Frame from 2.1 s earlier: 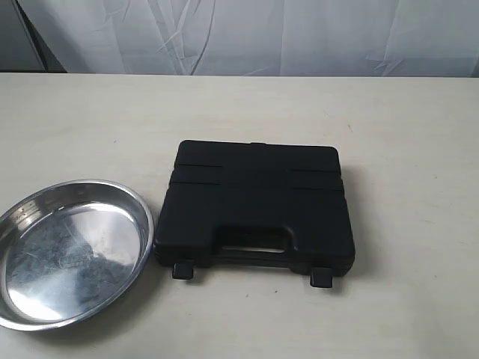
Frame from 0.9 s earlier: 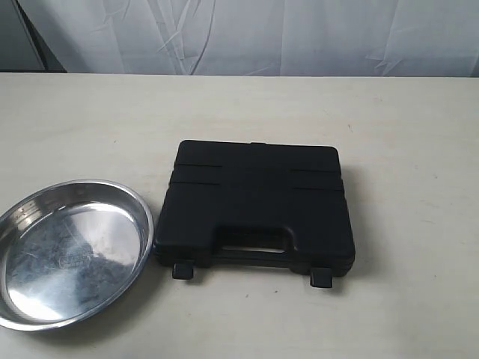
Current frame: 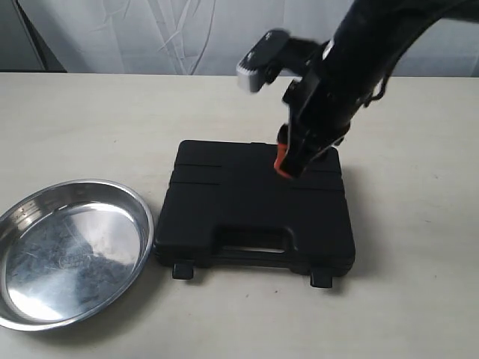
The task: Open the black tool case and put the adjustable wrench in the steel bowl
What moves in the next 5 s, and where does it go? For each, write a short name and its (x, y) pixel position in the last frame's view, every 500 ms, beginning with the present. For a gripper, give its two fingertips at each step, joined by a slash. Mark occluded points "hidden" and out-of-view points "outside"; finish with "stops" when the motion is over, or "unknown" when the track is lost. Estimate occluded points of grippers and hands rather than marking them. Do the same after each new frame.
black tool case: (254, 208) (254, 208) (254, 208) (254, 208) (254, 208) (255, 208) (257, 208) (259, 208) (258, 209) (257, 212) (263, 221)
robot's right gripper: (277, 176)/(287, 156) (233, 244)/(235, 216) (238, 264)/(239, 236) (242, 276)/(243, 249) (244, 267)/(245, 240) (244, 268)/(246, 241) (251, 269)/(251, 257) (255, 267)/(255, 254) (250, 264)/(251, 251) (247, 244)/(249, 231) (254, 235)/(255, 221)

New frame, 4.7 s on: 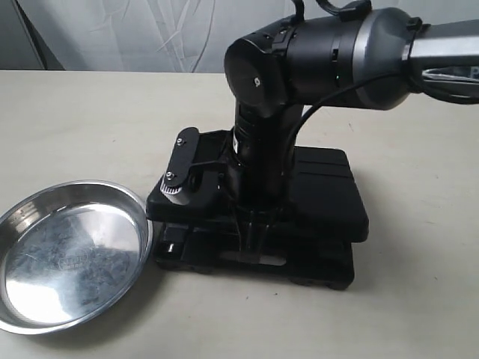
black tool case: (257, 214) (267, 225) (271, 211) (274, 191) (278, 172) (286, 152) (290, 140) (290, 141) (284, 160) (283, 165) (283, 165)
adjustable wrench with black handle: hidden (277, 230) (277, 221) (277, 210) (278, 199) (281, 190) (282, 184) stops
robot's right gripper: (248, 238)/(249, 225) (258, 232)/(260, 218) (268, 198)/(269, 183) (271, 147)/(272, 134) (275, 88)/(277, 77) (303, 38)/(307, 27) (313, 28)/(317, 16) (320, 42)/(340, 3) (346, 49)/(351, 42) (244, 172)/(244, 171) (241, 32)/(241, 31)

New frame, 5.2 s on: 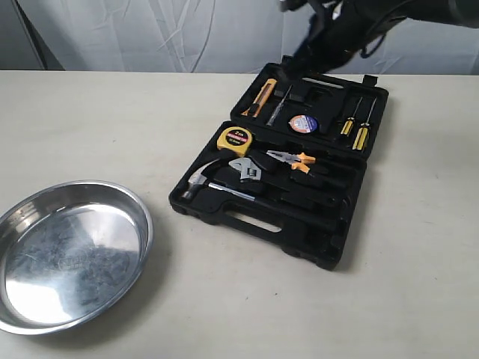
adjustable wrench with black handle: (282, 184) (282, 184) (282, 184) (282, 184) (282, 184) (282, 184) (280, 165) (228, 151) (141, 164) (87, 211) (83, 234)
robot's right gripper: (308, 66)/(309, 66) (282, 163)/(282, 163) (210, 106)/(210, 106) (263, 177)/(278, 154) (274, 194)/(286, 170) (275, 192)/(281, 180) (273, 164)/(279, 152) (235, 163)/(244, 152) (123, 162)/(132, 148) (74, 218)/(83, 202) (66, 245)/(76, 228)

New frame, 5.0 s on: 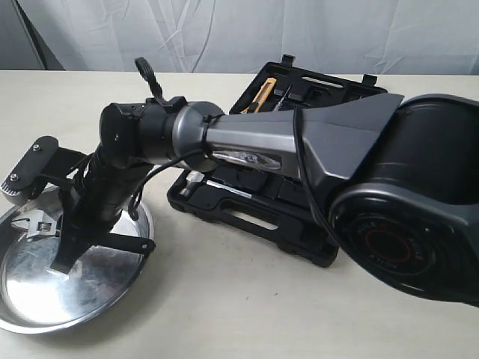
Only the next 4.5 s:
adjustable wrench with black handle: (83, 234) (78, 251) stops
robot's right gripper: (66, 245)/(76, 228) (61, 234)/(76, 207) (170, 116)/(170, 116) (291, 129)/(291, 129) (343, 135)/(343, 135) outside outside outside stops

